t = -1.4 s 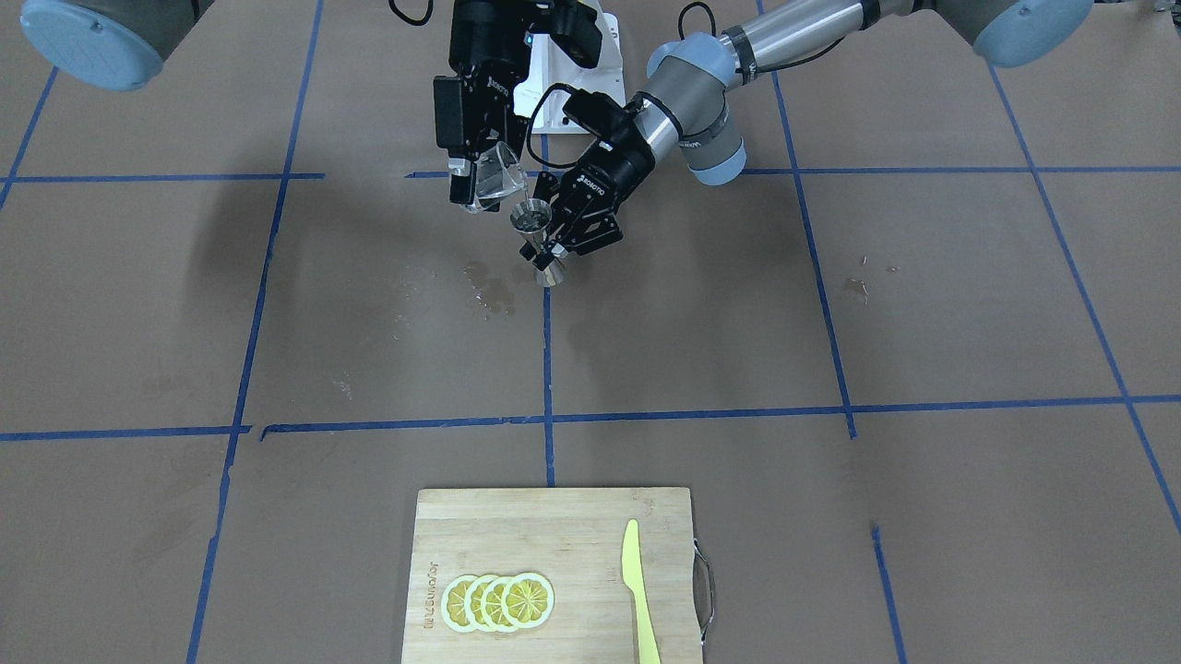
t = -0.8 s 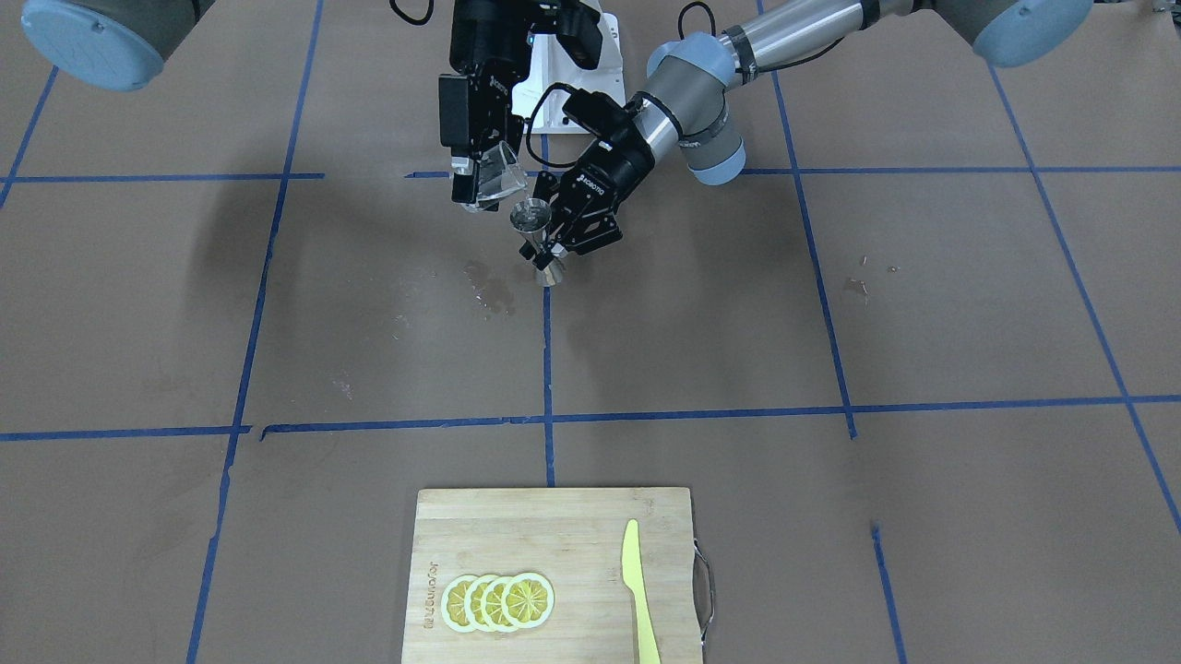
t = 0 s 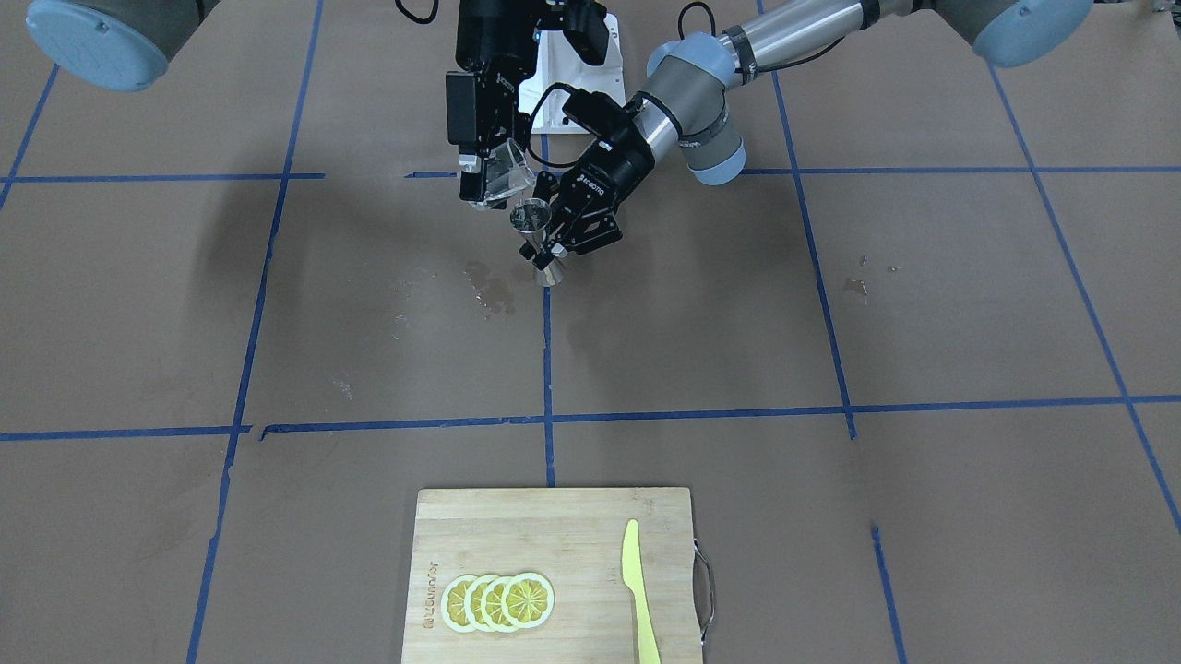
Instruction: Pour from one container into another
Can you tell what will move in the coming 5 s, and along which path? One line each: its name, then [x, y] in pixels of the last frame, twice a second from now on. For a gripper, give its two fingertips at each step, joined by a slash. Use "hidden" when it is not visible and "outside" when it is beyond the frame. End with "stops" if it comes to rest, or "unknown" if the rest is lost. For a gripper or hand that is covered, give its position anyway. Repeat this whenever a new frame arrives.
clear glass measuring cup: [504, 177] [465, 177] [425, 177] [386, 177] [358, 191] [331, 207] [308, 220] [309, 220] stops
metal jigger: [539, 242] [568, 234] [598, 227] [627, 220] [731, 217] [839, 214] [931, 213] [938, 222] [931, 227] [915, 227] [908, 228]
robot's left gripper: [536, 268]/[525, 259] [535, 267]/[525, 259] [547, 263]/[535, 254] [622, 250]/[608, 242] [753, 236]/[738, 229] [860, 217]/[844, 211] [938, 242]/[921, 239] [955, 253]/[940, 250] [932, 251]/[918, 249] [901, 249]/[888, 246] [906, 251]/[892, 249]
robot's right gripper: [494, 209]/[473, 202] [512, 209]/[483, 203] [479, 194]/[433, 193] [409, 210]/[356, 209] [354, 244]/[303, 247] [337, 252]/[286, 254] [335, 252]/[284, 255] [337, 252]/[285, 254] [338, 251]/[286, 254] [344, 250]/[293, 253] [347, 249]/[296, 252]

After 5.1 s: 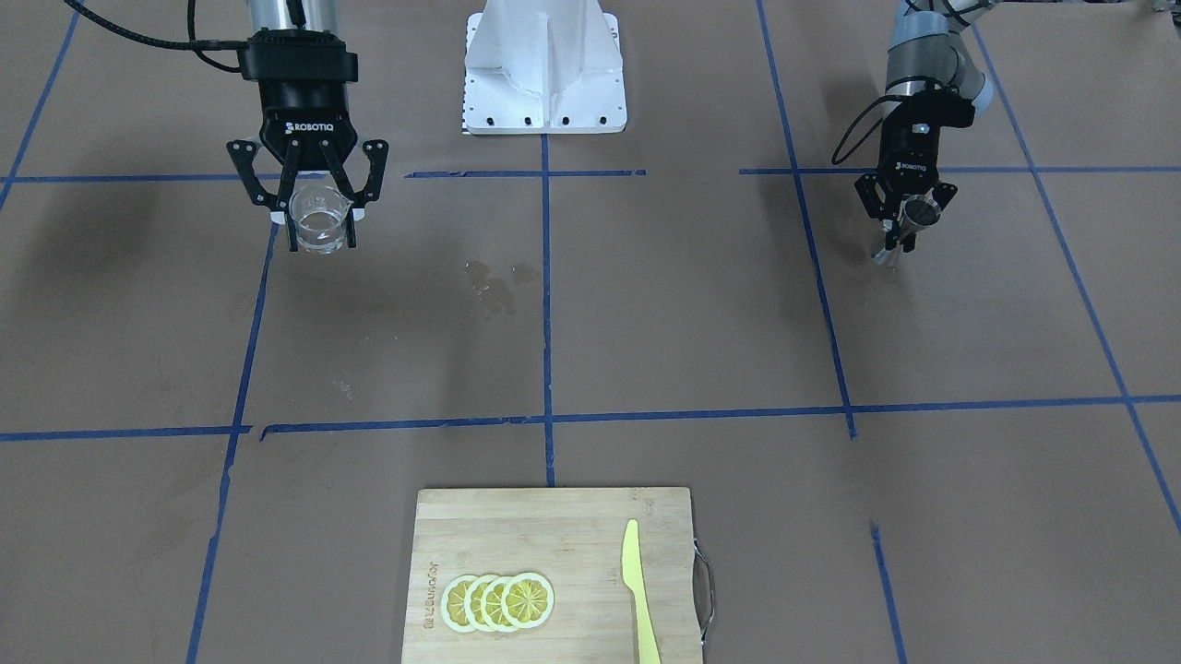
metal jigger: [906, 229] [892, 226] [878, 224] [870, 222] stops
robot's left gripper: [906, 252]/[892, 250] [892, 251]/[878, 249] [874, 247]/[860, 244] [867, 246]/[854, 243] [868, 246]/[851, 242] [890, 242]/[834, 230] [893, 238]/[835, 225] [899, 231]/[840, 217] [900, 220]/[840, 204] [901, 207]/[841, 188] [928, 223]/[863, 202]

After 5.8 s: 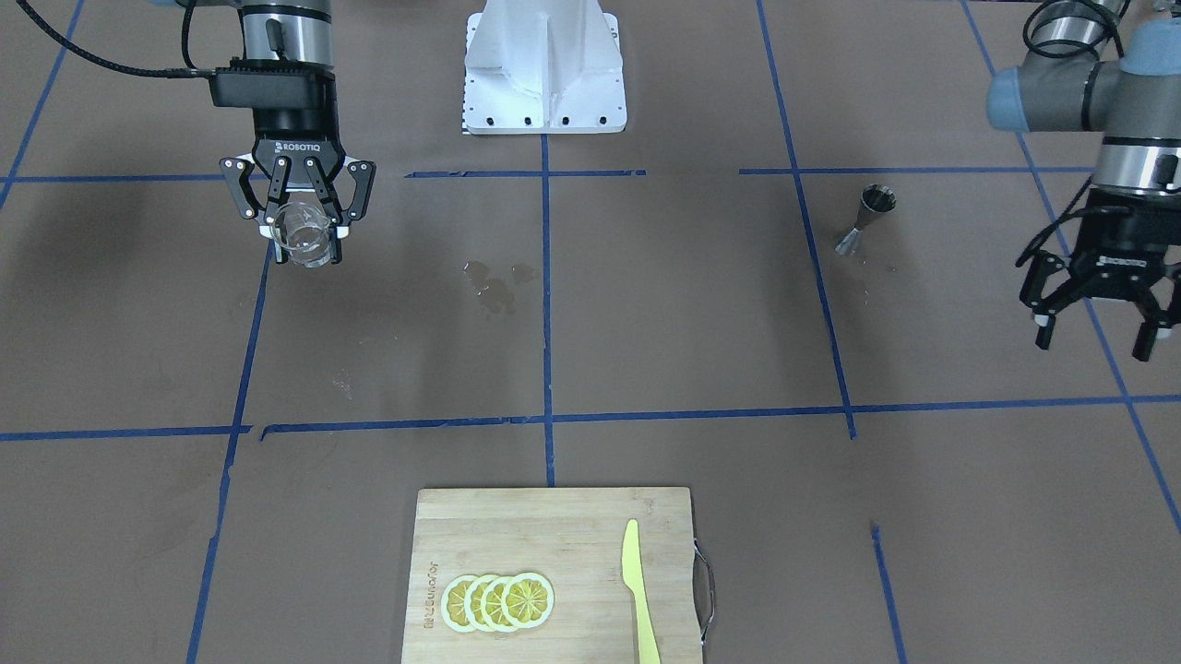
clear glass measuring cup: [306, 234] [291, 251] [276, 268] [264, 277] [252, 287] [242, 292] [239, 287] [235, 281] [234, 276] [237, 270] [234, 263]
robot's left gripper: [1130, 358]/[1040, 347] outside/[1145, 353] outside outside outside/[1179, 264] outside stops
robot's right gripper: [332, 265]/[284, 265] [329, 276]/[287, 275] [296, 295]/[257, 295] [278, 306]/[241, 307] [273, 313]/[237, 313] [260, 319]/[224, 320] [254, 314]/[219, 315] [256, 305]/[221, 307] [259, 299]/[224, 300] [263, 294]/[228, 297] [274, 286]/[228, 289]

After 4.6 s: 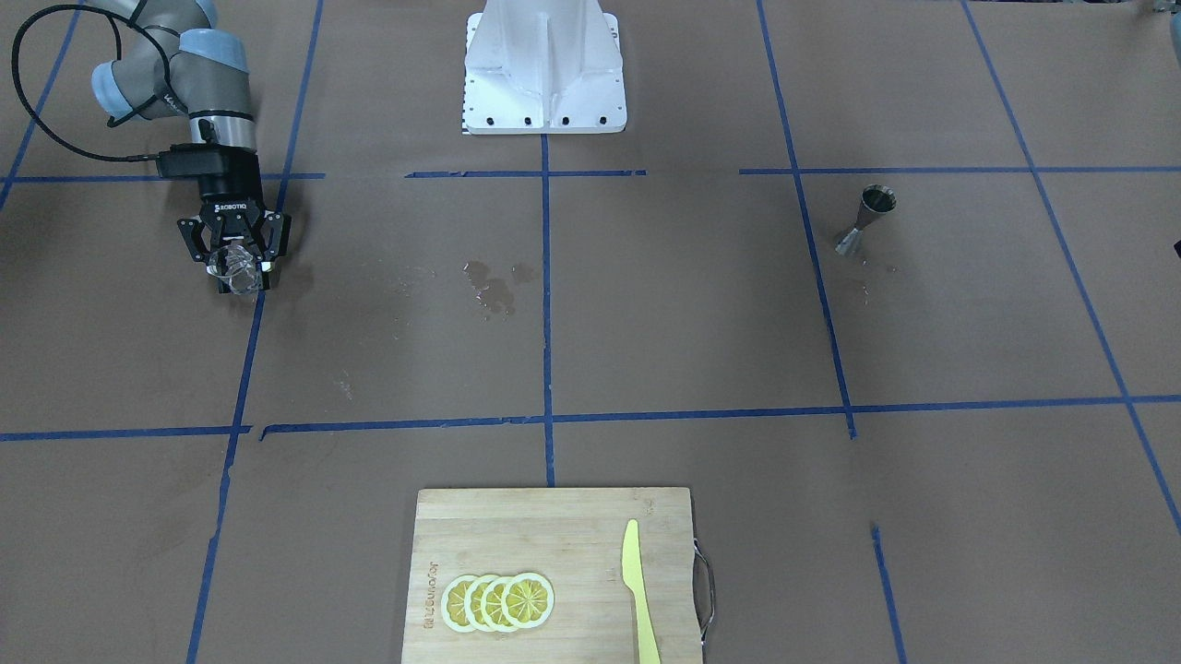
robot's right gripper: [264, 293]/[229, 296] [279, 282]/[223, 286] [282, 274]/[218, 280] [286, 270]/[223, 277] [275, 241]/[211, 250] [250, 204]/[185, 215] [224, 177]/[160, 188] [138, 188]/[70, 199] [11, 220]/outside outside outside

